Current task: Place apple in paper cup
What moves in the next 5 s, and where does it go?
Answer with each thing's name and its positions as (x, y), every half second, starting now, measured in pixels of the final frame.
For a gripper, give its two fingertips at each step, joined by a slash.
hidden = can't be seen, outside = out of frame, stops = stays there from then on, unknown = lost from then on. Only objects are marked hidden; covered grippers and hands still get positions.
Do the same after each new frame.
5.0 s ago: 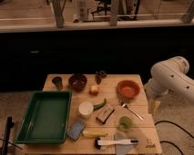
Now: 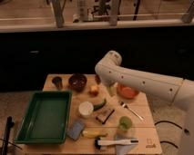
robot's right gripper: (111, 95)/(101, 78) (109, 93)/(98, 78) (107, 92)/(96, 77) (106, 91)/(93, 77) (105, 90)/(92, 76) (104, 89)/(91, 77) (104, 89)/(90, 77) (103, 93)/(90, 81) (100, 95)/(87, 84) (96, 93)/(89, 88) (93, 91)/(92, 90)

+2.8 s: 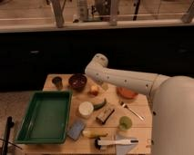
red-yellow apple: (94, 90) (94, 90) (94, 90) (94, 90) (94, 90) (93, 91) (93, 92) (92, 93) (92, 94) (92, 95) (91, 97)
robot's right gripper: (104, 89)/(90, 77) (103, 91)/(90, 79) (102, 94)/(88, 84) (98, 94)/(88, 87) (94, 92)/(91, 90) (93, 91)/(92, 90) (92, 87)/(91, 86) (92, 85)/(91, 85) (92, 86)/(90, 85) (91, 87)/(90, 87) (89, 88)/(88, 88)

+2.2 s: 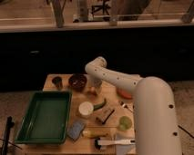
red-yellow apple: (93, 90) (93, 91) (93, 92) (92, 94) (92, 95) (92, 96) (91, 97) (91, 98) (90, 99) (90, 100) (90, 102)
robot's right gripper: (93, 91)/(92, 90) (93, 90)/(92, 90) (92, 85)/(91, 84) (92, 85)/(91, 85) (91, 87)/(90, 86) (90, 88)/(89, 87) (89, 89)/(87, 88) (88, 91)/(87, 90) (88, 94)/(87, 93) (87, 97)/(86, 96) (86, 100)/(85, 100)

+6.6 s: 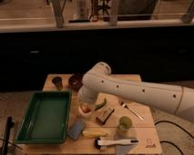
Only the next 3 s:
red-yellow apple: (86, 108) (84, 107) (83, 106) (82, 106) (83, 107) (85, 109) (86, 110)
robot's right gripper: (81, 107)/(80, 106) (82, 106)/(80, 106) (84, 108)/(76, 104) (91, 110)/(70, 101) (91, 109)/(70, 101) (91, 109)/(70, 100) (92, 107)/(70, 98)

